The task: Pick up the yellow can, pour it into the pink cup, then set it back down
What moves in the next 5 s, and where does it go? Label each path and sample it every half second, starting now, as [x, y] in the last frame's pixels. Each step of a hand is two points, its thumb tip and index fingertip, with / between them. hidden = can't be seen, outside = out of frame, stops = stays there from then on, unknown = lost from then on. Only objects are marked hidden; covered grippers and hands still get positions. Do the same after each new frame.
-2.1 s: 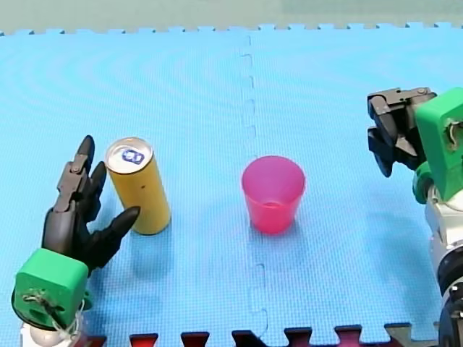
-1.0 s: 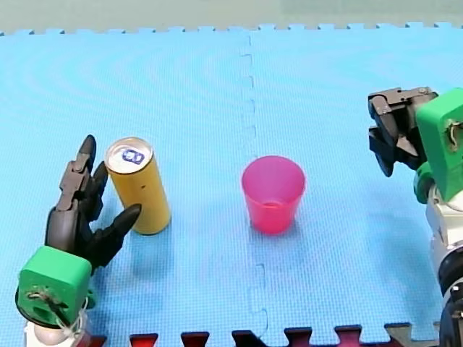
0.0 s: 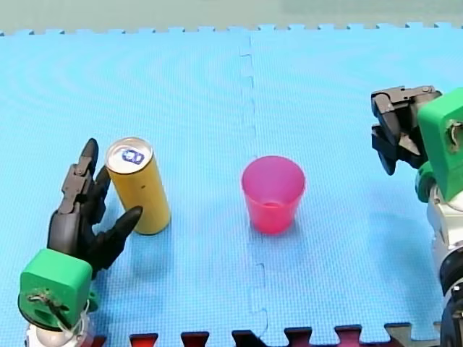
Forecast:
left robot hand: [140, 208]/[93, 140] [141, 209]/[93, 142] [141, 206]/[95, 139] [142, 202]/[97, 137] [144, 202]/[101, 139] [145, 203]/[103, 144] [143, 199]/[103, 141] [141, 194]/[102, 137] [149, 196]/[99, 136] [158, 201]/[99, 137] [160, 202]/[101, 137]

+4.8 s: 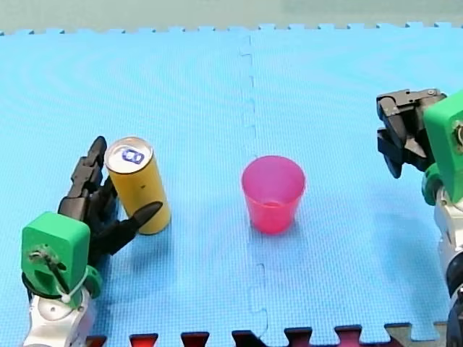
yellow can: [140, 188] [140, 188] [140, 188] [140, 188] [140, 188] [140, 188] [140, 188] [140, 188] [140, 184] [141, 176] [141, 173]
left robot hand: [161, 204]/[102, 138] [160, 200]/[100, 136] [158, 197]/[98, 133] [162, 199]/[106, 130] [162, 202]/[112, 131] [158, 198]/[111, 129] [159, 198]/[113, 129] [163, 201]/[121, 131] [167, 190]/[132, 127] [161, 175]/[136, 128] [156, 171]/[134, 131]

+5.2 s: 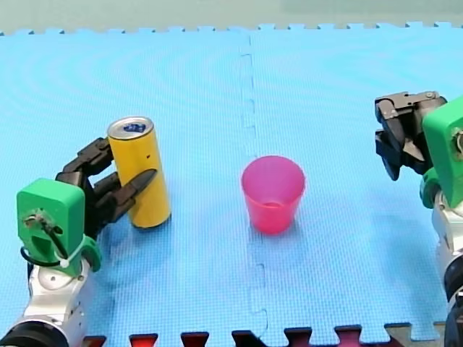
yellow can: [140, 173] [132, 163] [140, 147] [147, 132] [159, 114] [179, 92] [197, 84] [203, 96] [201, 102] [200, 113] [208, 116]
left robot hand: [156, 171]/[134, 131] [147, 161]/[123, 121] [156, 149]/[130, 104] [167, 139]/[140, 86] [183, 127]/[158, 64] [205, 111]/[183, 42] [223, 113]/[210, 39] [221, 130]/[229, 58] [213, 136]/[233, 68] [207, 145]/[236, 84] [213, 147]/[244, 86]
right robot hand: [407, 145]/[399, 149] [405, 142]/[398, 147] [402, 142]/[394, 146] [398, 142]/[390, 146] [394, 144]/[386, 148] [393, 145]/[385, 150] [392, 147]/[384, 152] stops

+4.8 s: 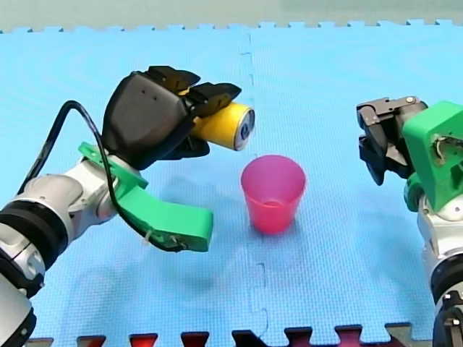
yellow can: [204, 118] [215, 113] [212, 108] [196, 118] [184, 126] [169, 140] [138, 154] [136, 165] [143, 175] [146, 179] [146, 181]
left robot hand: [208, 149]/[240, 89] [221, 144]/[250, 81] [222, 140]/[244, 73] [218, 147]/[212, 74] [209, 144]/[184, 79] [189, 147]/[161, 97] [157, 155]/[123, 116] [156, 168]/[126, 124] [165, 179]/[137, 132] [170, 182]/[142, 135] [171, 194]/[137, 144]
right robot hand: [390, 149]/[383, 154] [389, 148]/[383, 153] [390, 148]/[383, 153] [391, 147]/[384, 152] [395, 147]/[387, 151] [399, 147]/[391, 152] [406, 147]/[398, 152] [412, 146]/[405, 150] [418, 145]/[410, 149] [423, 145]/[415, 148] [425, 145]/[418, 149]

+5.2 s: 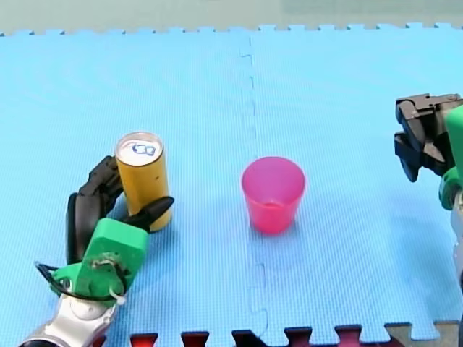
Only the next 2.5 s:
left robot hand: [172, 200]/[134, 148] [172, 206]/[119, 140] [169, 201]/[115, 132] [159, 197]/[98, 123] [143, 212]/[83, 136] [145, 221]/[86, 141]

